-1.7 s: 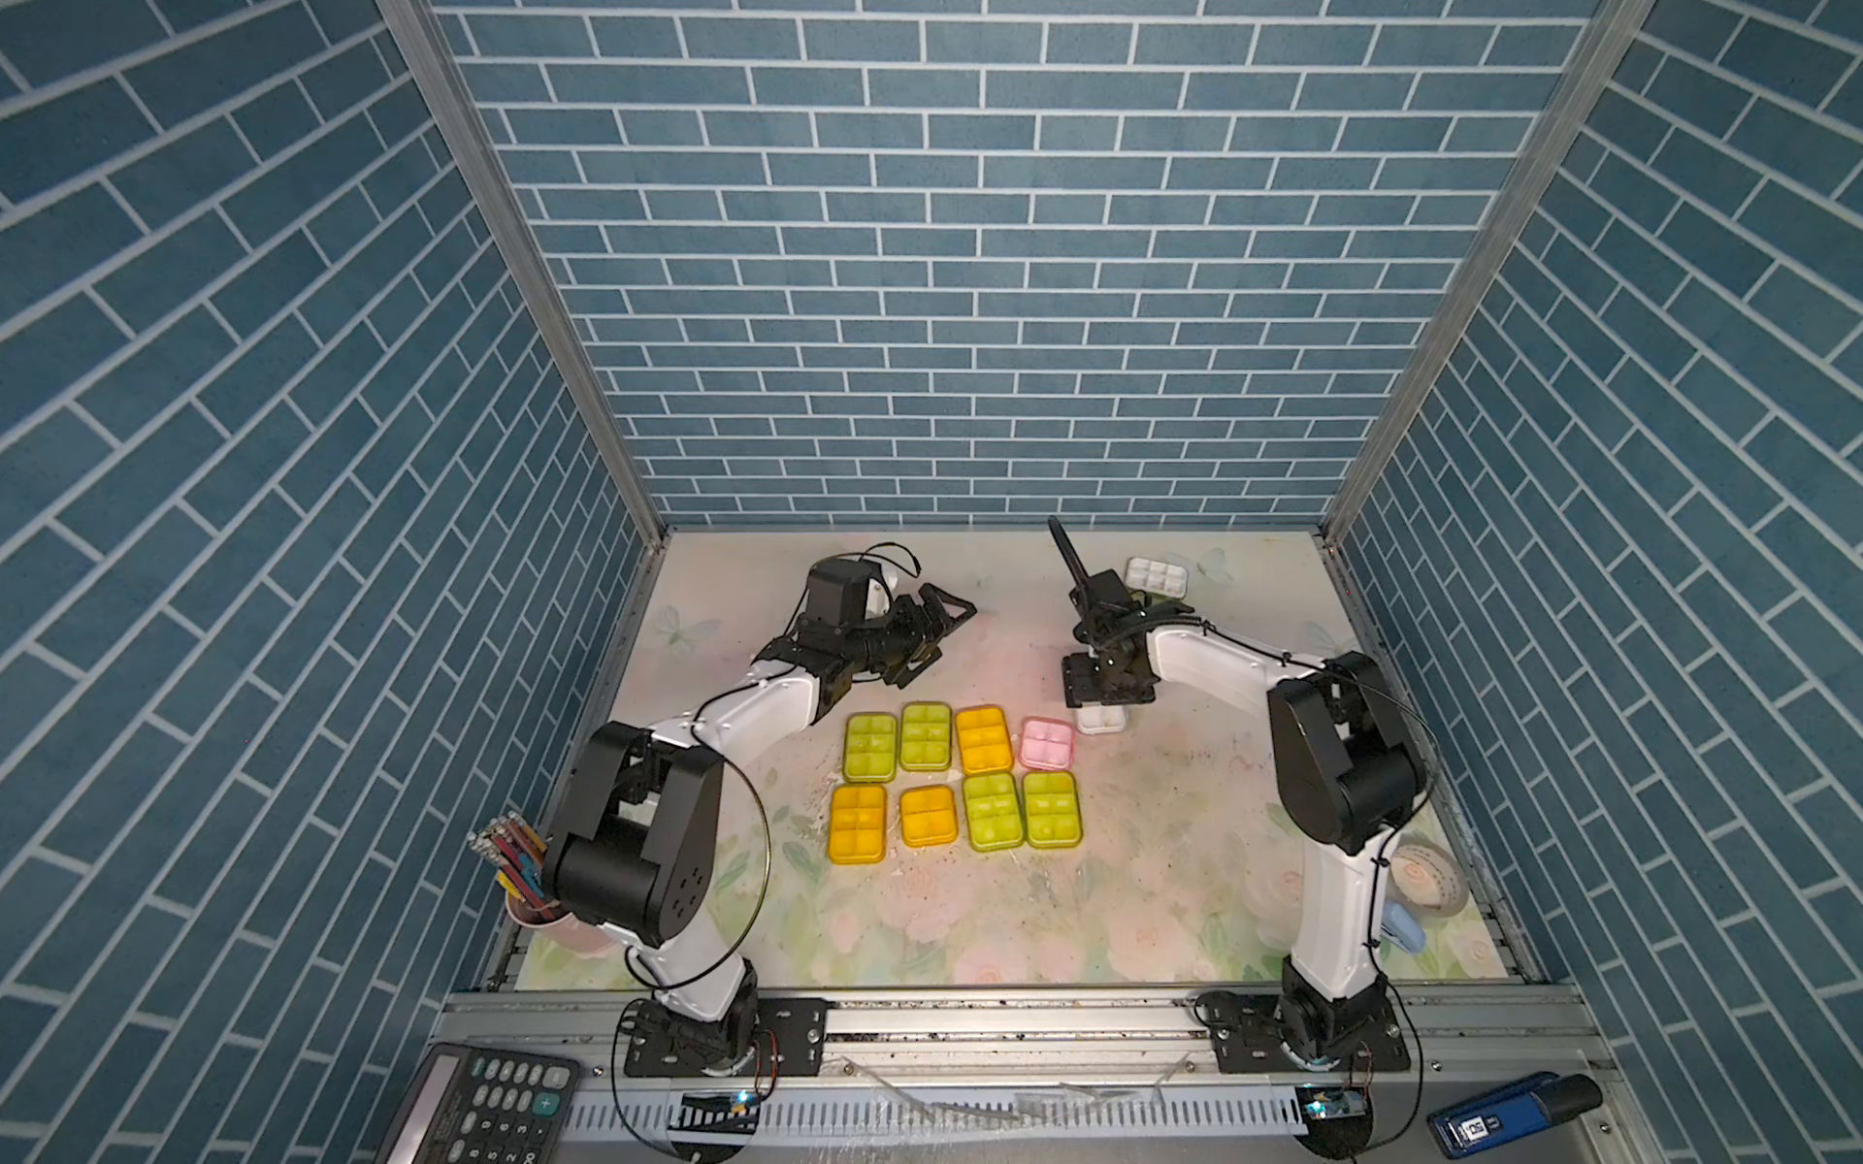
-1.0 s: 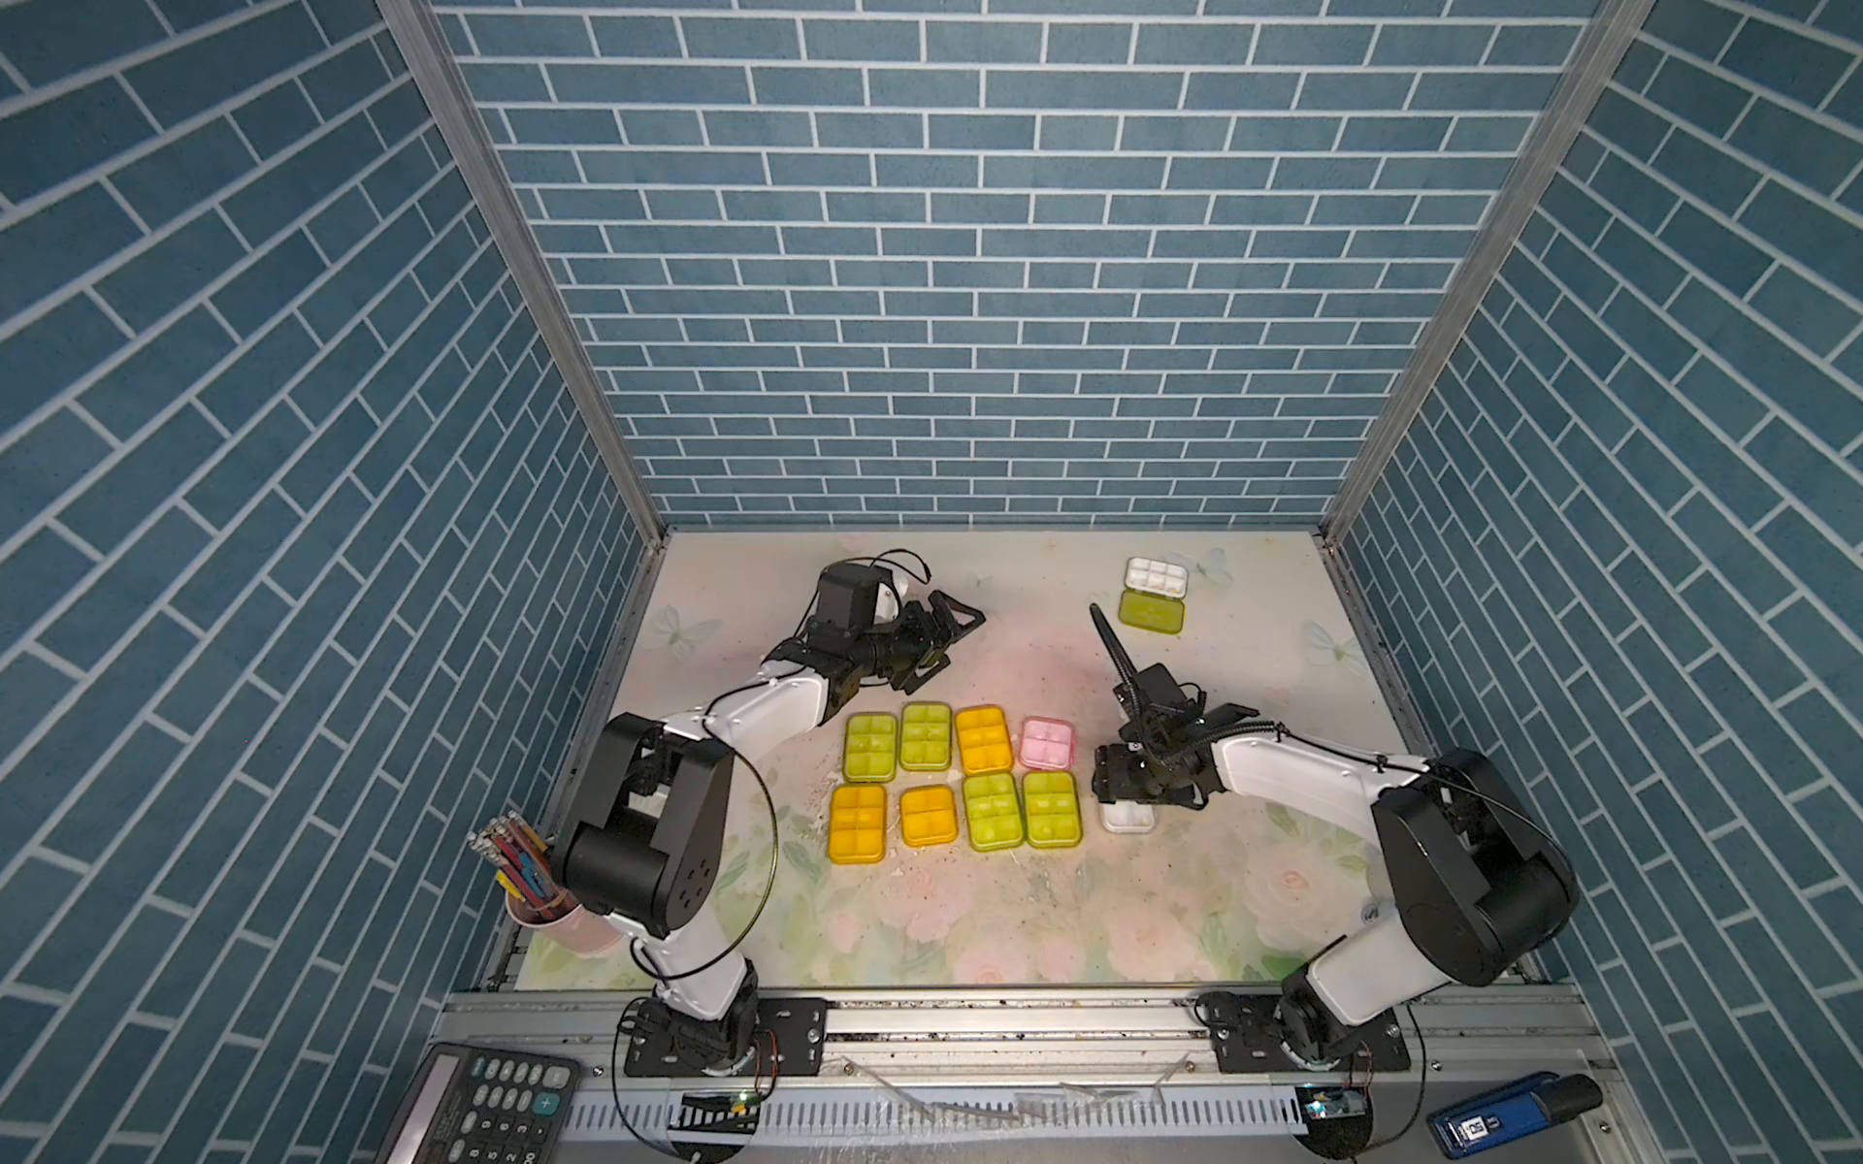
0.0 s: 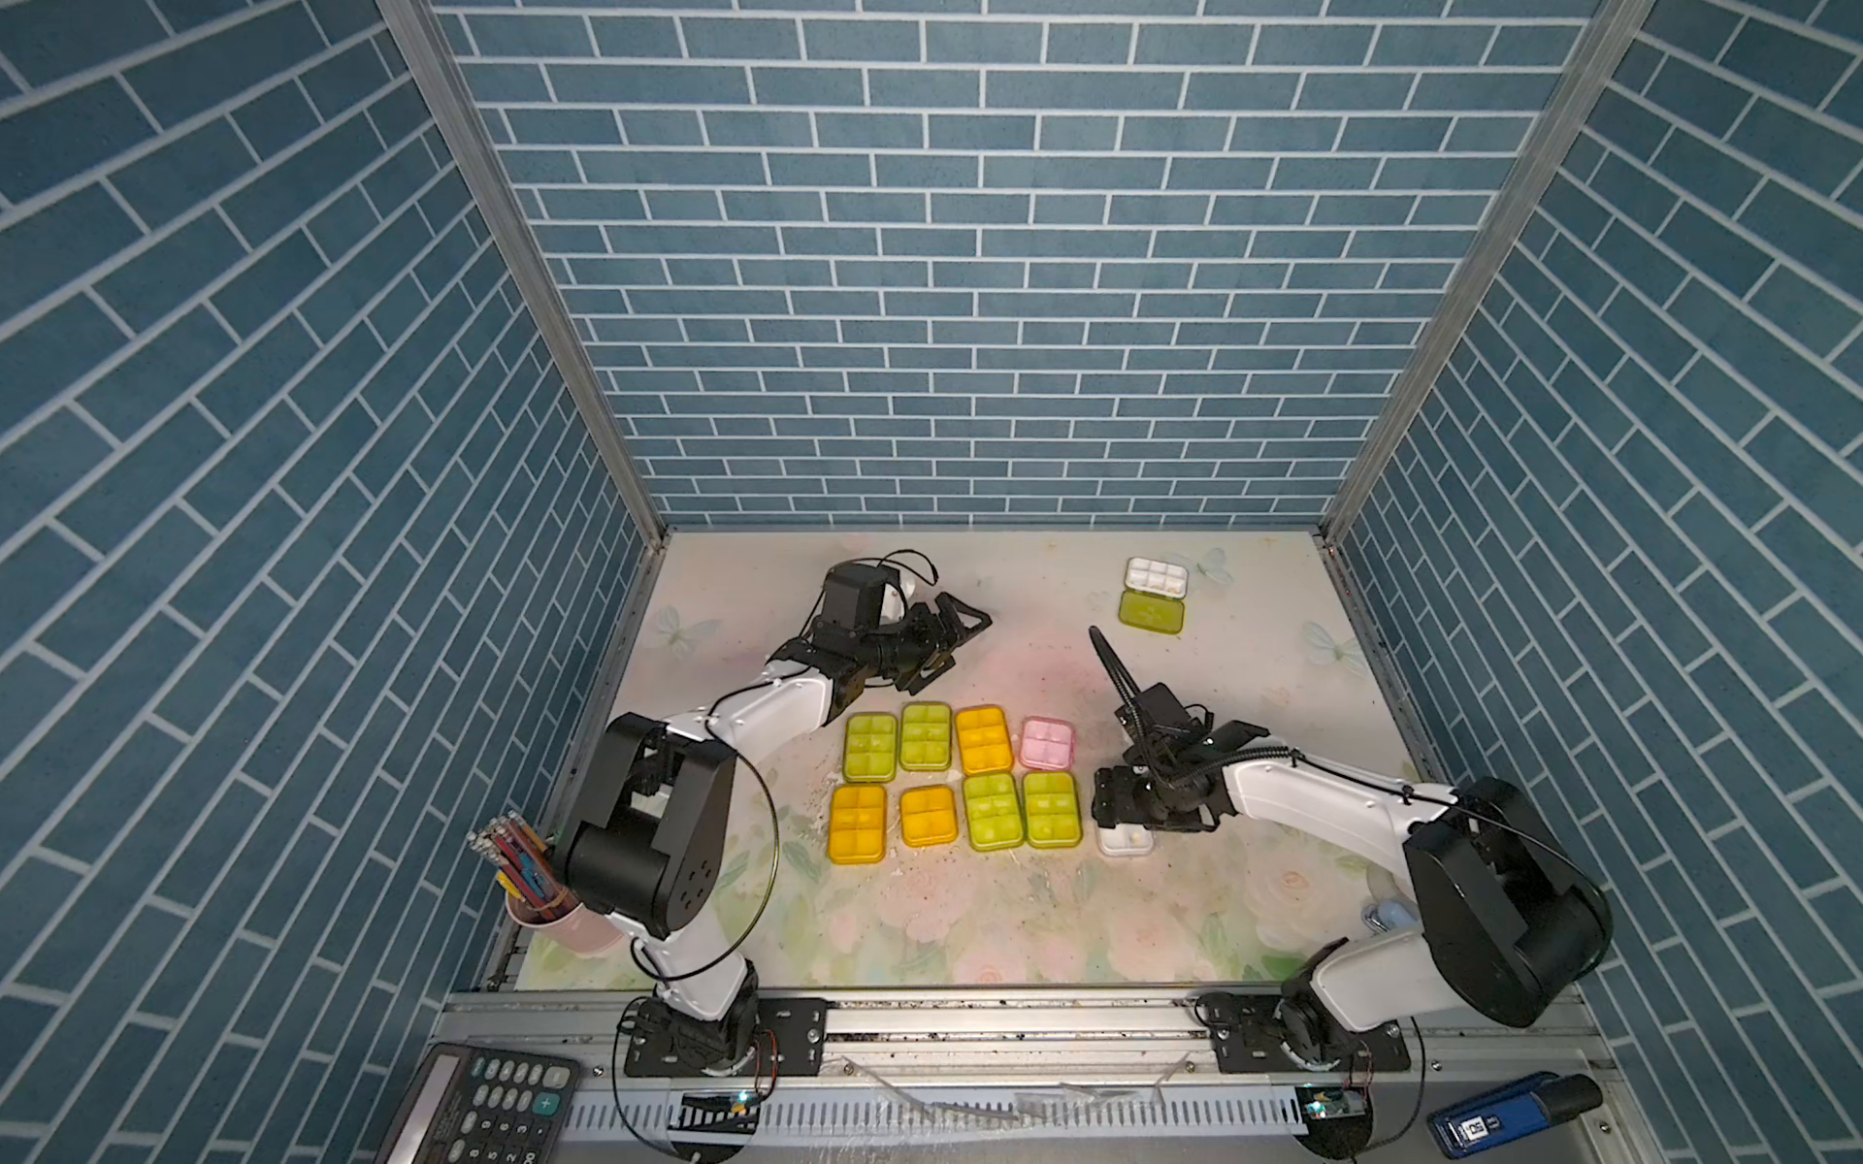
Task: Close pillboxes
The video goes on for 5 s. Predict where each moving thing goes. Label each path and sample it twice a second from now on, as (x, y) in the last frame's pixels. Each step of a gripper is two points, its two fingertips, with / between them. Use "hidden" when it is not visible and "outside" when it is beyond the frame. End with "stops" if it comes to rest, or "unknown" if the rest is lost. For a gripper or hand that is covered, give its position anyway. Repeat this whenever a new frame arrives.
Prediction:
white pillbox with green lid: (1153, 594) (1153, 594) (1153, 594) (1153, 594) (1153, 594) (1153, 594) (1150, 595) (1135, 599) (1103, 616) (1070, 647) (1068, 652)
robot's left gripper: (955, 659)/(990, 621) (953, 651)/(991, 614) (921, 609)/(963, 580) (912, 622)/(950, 582) (939, 627)/(971, 587) (967, 638)/(1000, 601) (971, 646)/(1004, 609) (975, 648)/(1008, 612) (980, 652)/(1013, 615) (980, 645)/(1016, 612) (987, 630)/(1028, 603)
robot's right gripper: (1094, 813)/(1151, 817) (1106, 750)/(1175, 749) (1154, 718)/(1224, 720) (1178, 685)/(1250, 700) (1177, 614)/(1234, 639) (1178, 573)/(1224, 602) (1162, 573)/(1200, 602) (1149, 554)/(1181, 582) (1079, 563)/(1109, 586) (1041, 600)/(1067, 616) (1105, 581)/(1143, 604)

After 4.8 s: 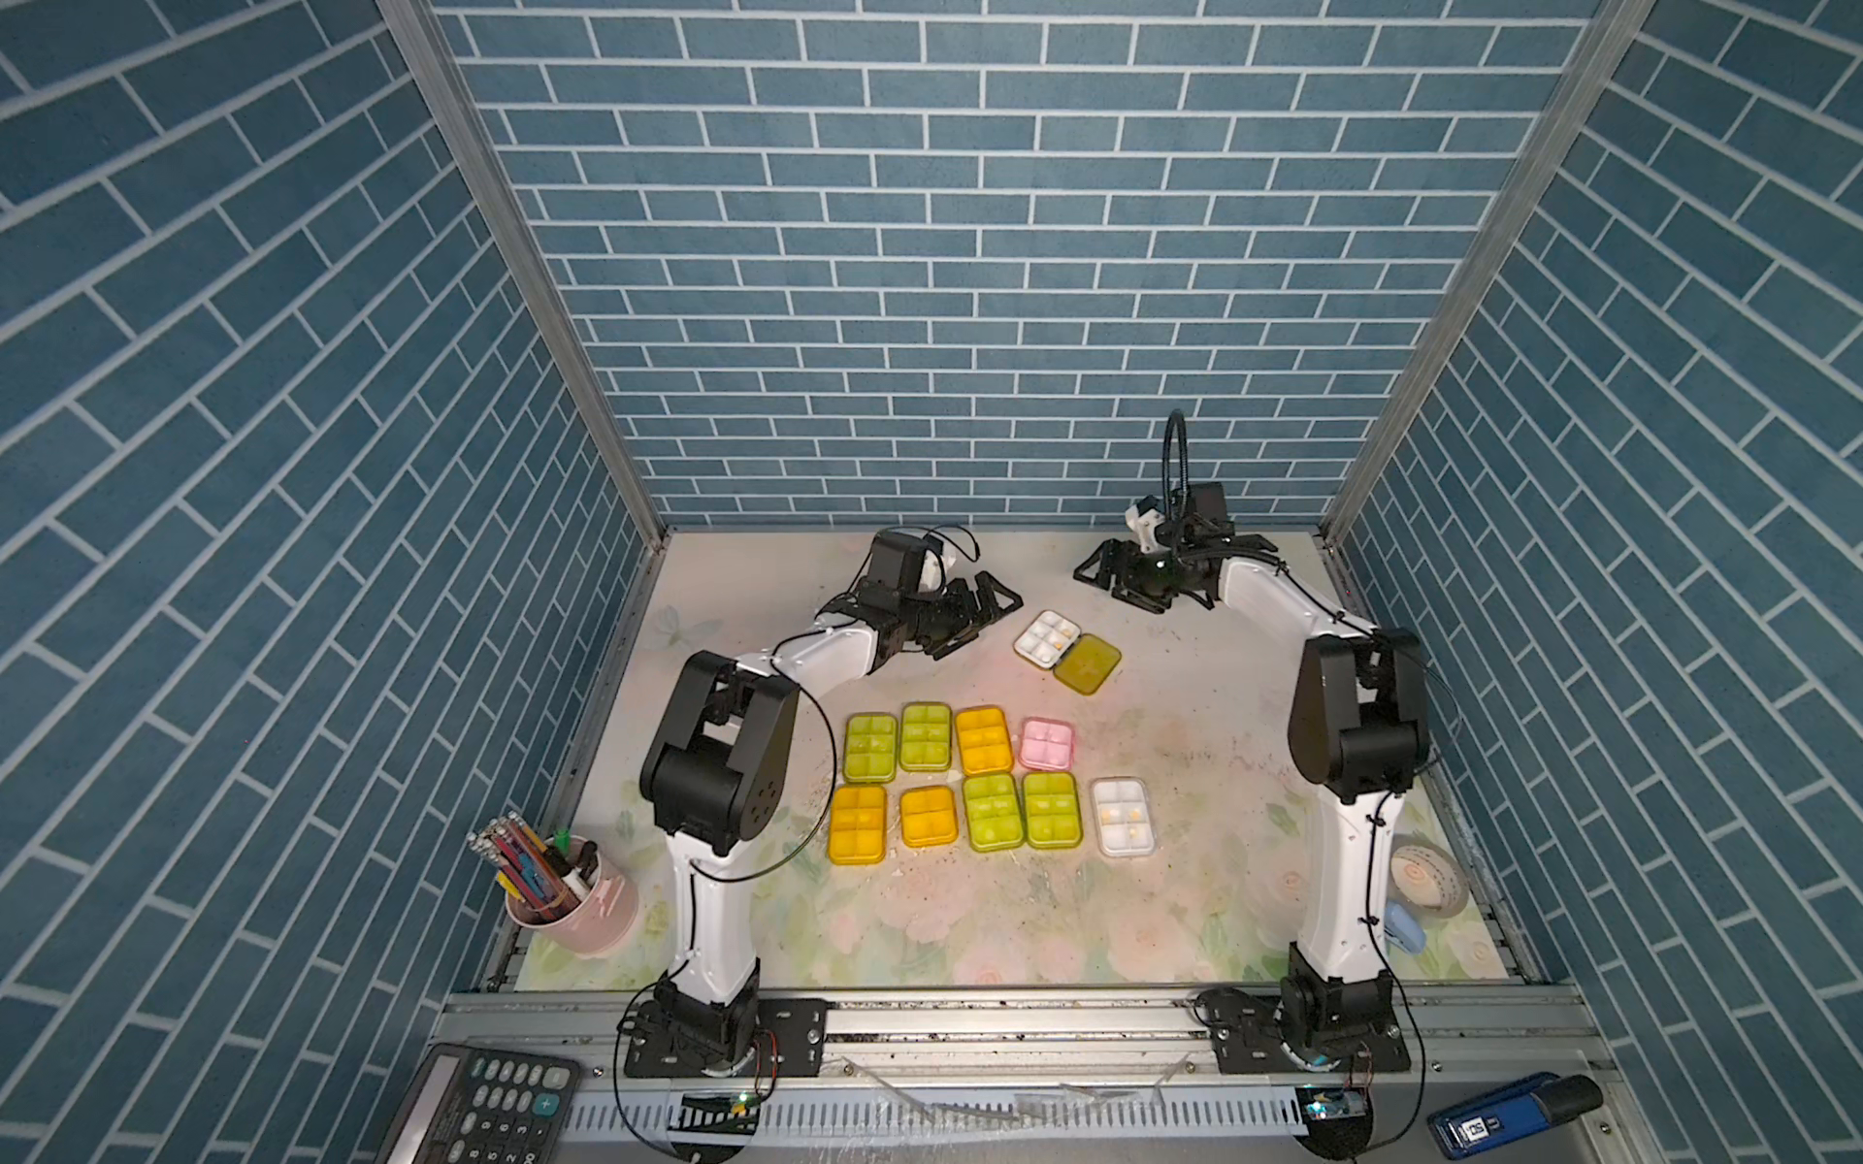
robot's left gripper: (979, 630)/(1021, 602) (1006, 628)/(1048, 602) (1014, 646)/(1057, 623) (1029, 661)/(1072, 638) (1027, 672)/(1069, 650) (1010, 620)/(1050, 596) (1025, 642)/(1066, 617) (1034, 646)/(1072, 622) (1047, 661)/(1083, 635) (1022, 669)/(1061, 642) (970, 646)/(1018, 620)
robot's right gripper: (1077, 574)/(1112, 592) (1108, 637)/(1147, 665) (1115, 637)/(1149, 670) (1116, 634)/(1145, 669) (1120, 638)/(1147, 674) (1104, 635)/(1131, 670) (1102, 628)/(1126, 666) (1097, 621)/(1115, 657) (1097, 616)/(1116, 651) (1090, 607)/(1112, 641) (1072, 598)/(1097, 630)

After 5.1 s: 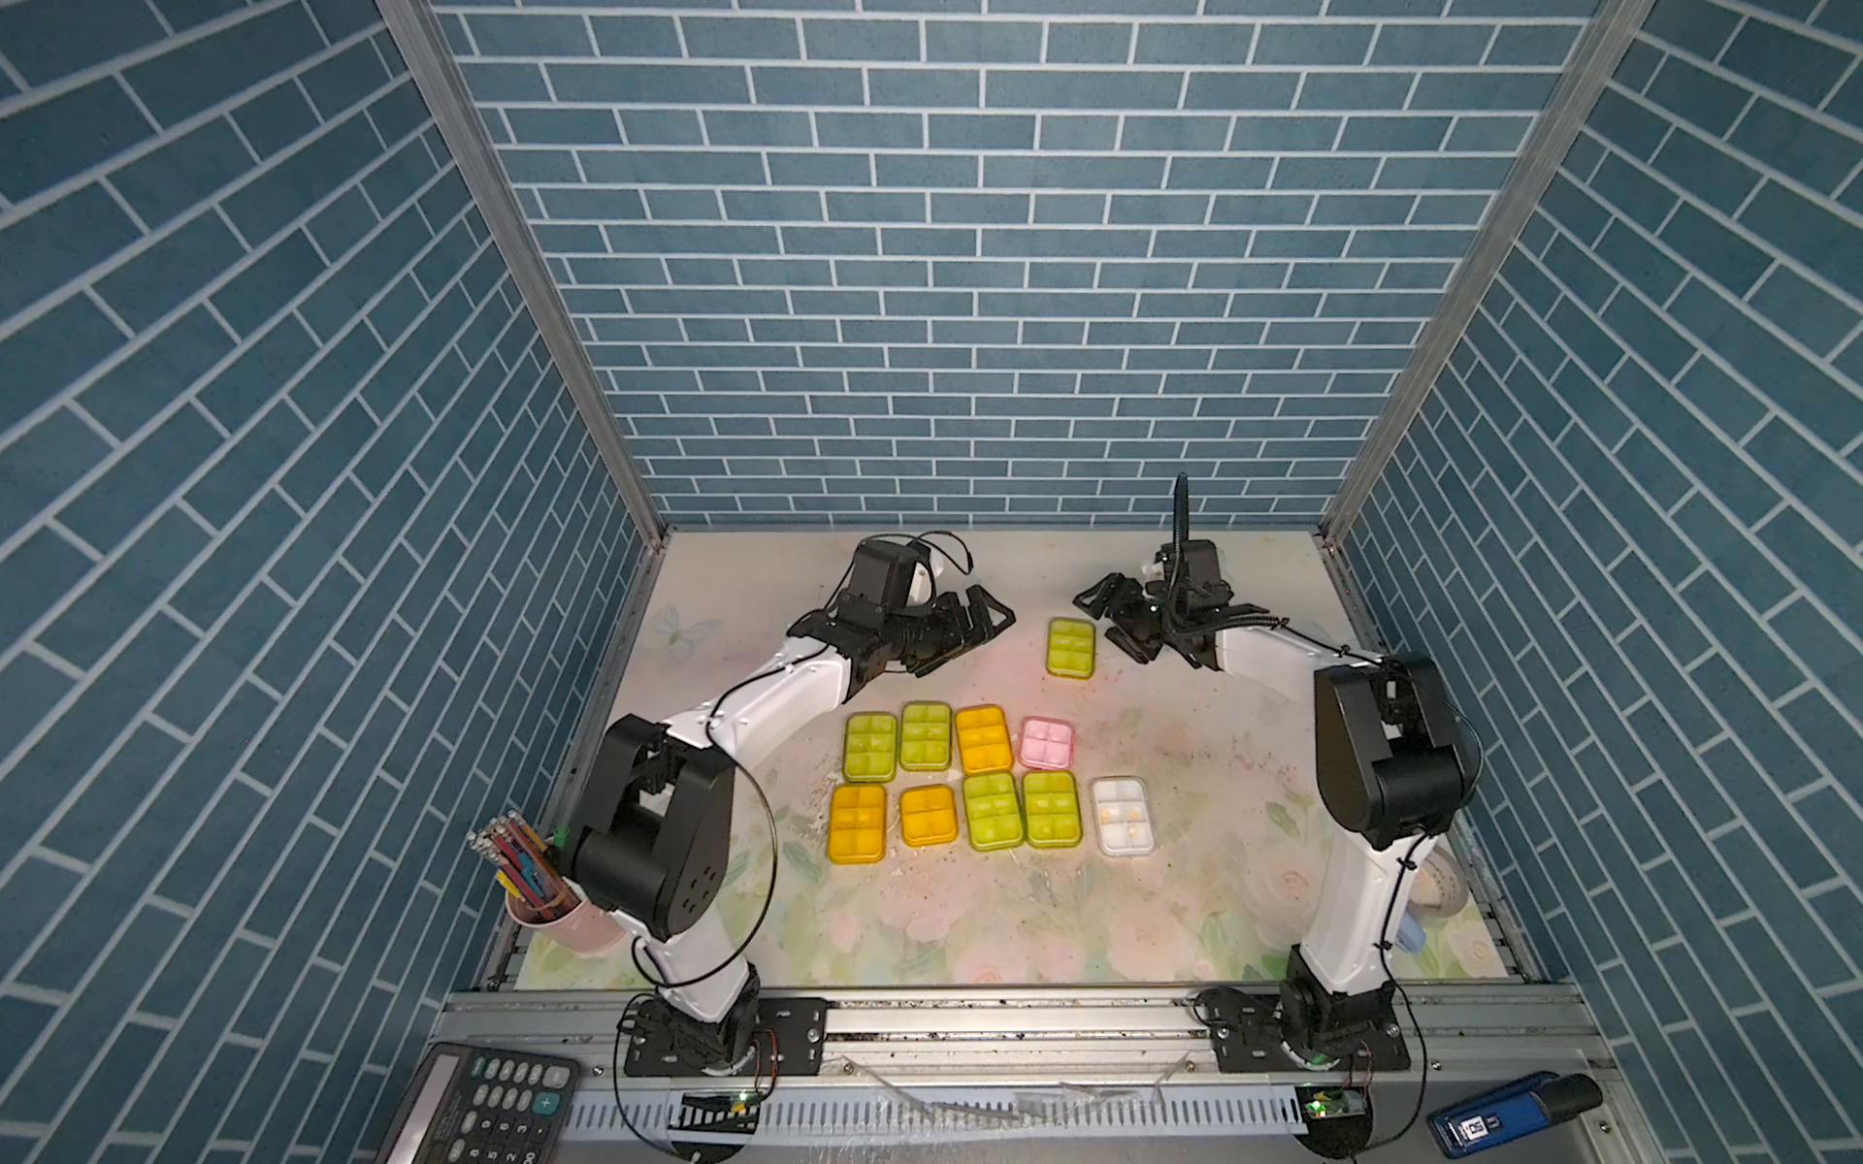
white pillbox with green lid: (1071, 649) (1071, 649) (1071, 649) (1071, 649) (1070, 650) (1096, 676) (1120, 734) stops
robot's left gripper: (964, 646)/(1013, 618) (948, 643)/(995, 611) (952, 643)/(998, 609) (953, 642)/(998, 609) (949, 639)/(994, 605) (945, 638)/(989, 603) (947, 640)/(990, 605) (947, 639)/(990, 605) (929, 617)/(981, 597) (843, 653)/(923, 667) (745, 692)/(822, 700)
robot's right gripper: (1077, 601)/(1106, 631) (1080, 638)/(1123, 653) (1062, 650)/(1106, 659) (1057, 649)/(1106, 657) (1045, 642)/(1092, 646) (1073, 668)/(1118, 671) (1093, 725)/(1139, 730) (1085, 736)/(1137, 742) (1094, 701)/(1152, 705) (1143, 675)/(1216, 671) (1178, 664)/(1254, 661)

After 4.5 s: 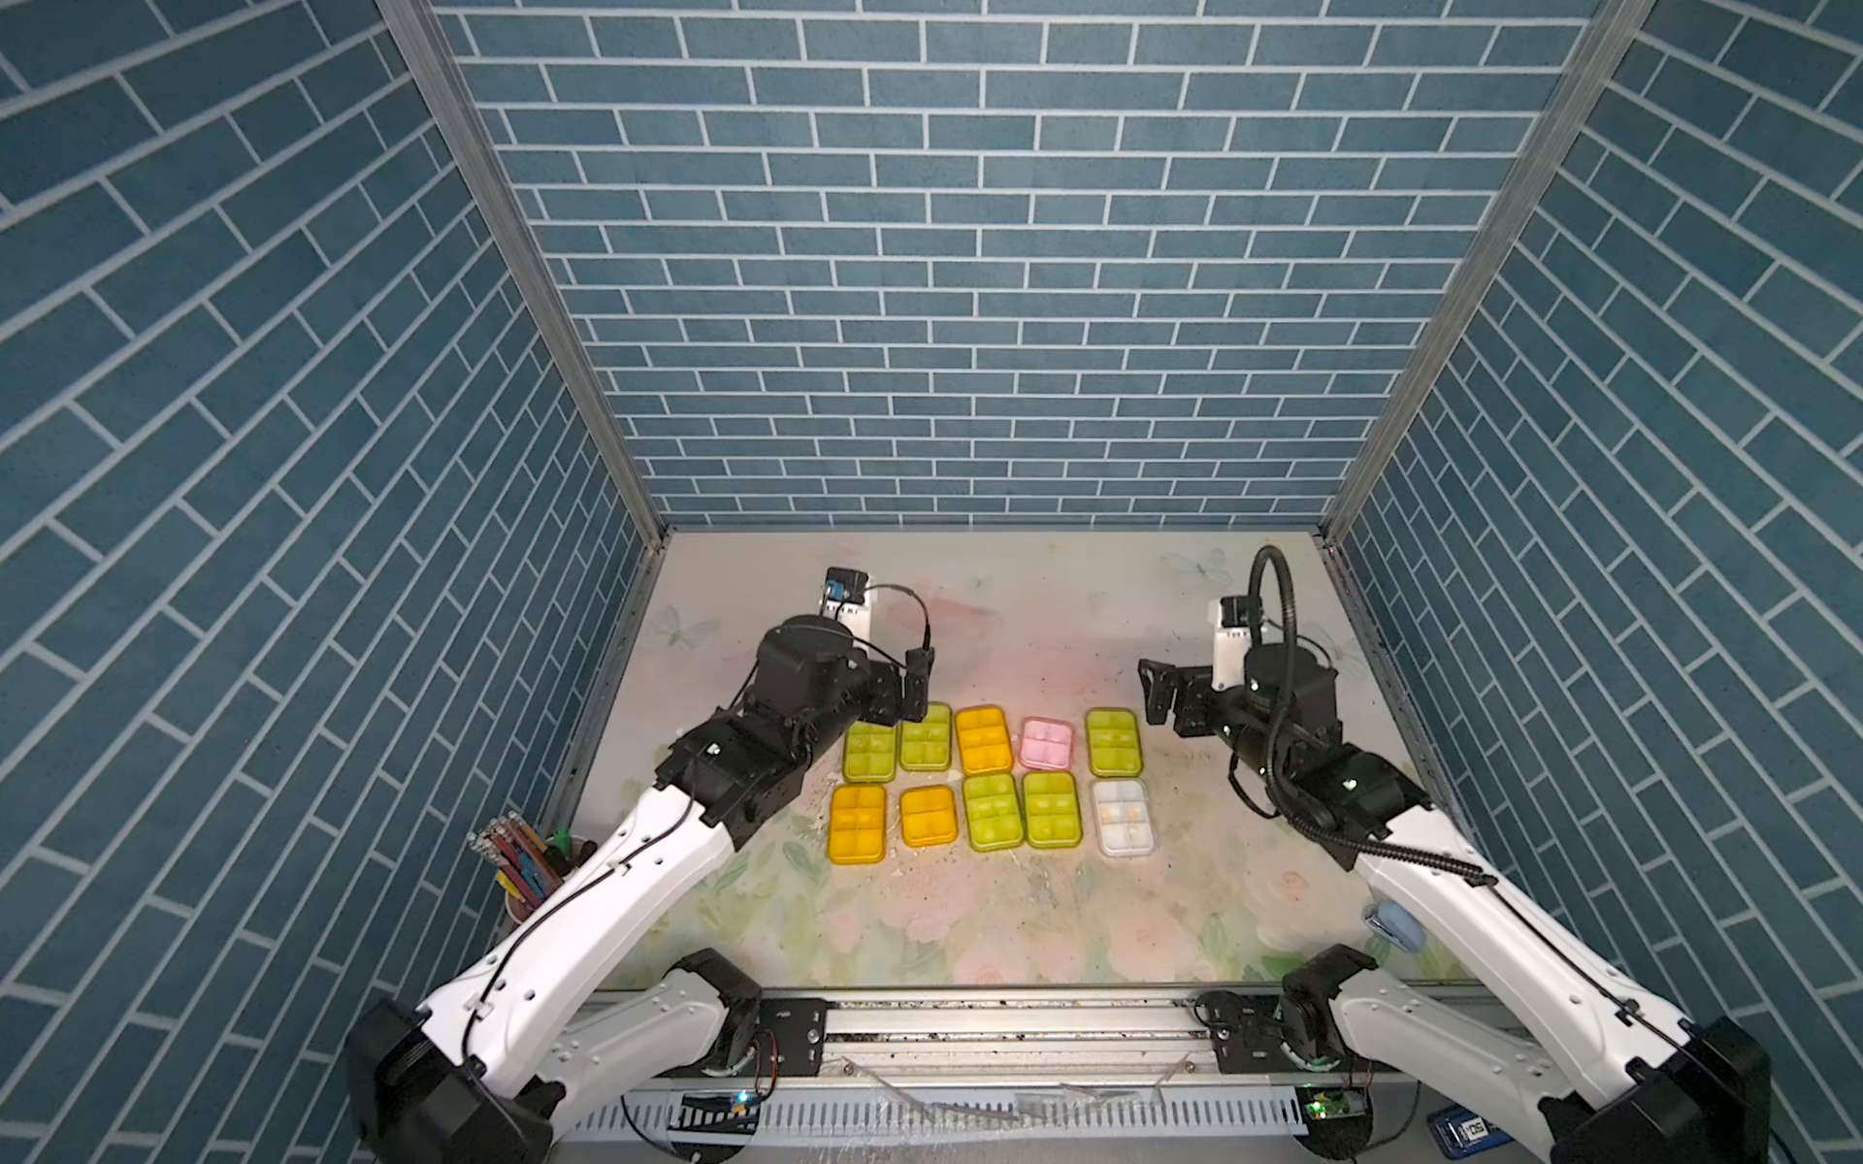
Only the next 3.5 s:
robot's left gripper: (854, 643)/(933, 657) (749, 694)/(826, 704) (731, 695)/(802, 698) stops
robot's right gripper: (1141, 666)/(1214, 662) (1176, 666)/(1252, 662) (1204, 687)/(1280, 686) (1221, 704)/(1295, 707) (1237, 683)/(1311, 689) (1211, 665)/(1276, 666) (1234, 689)/(1305, 695) (1244, 689)/(1315, 699)

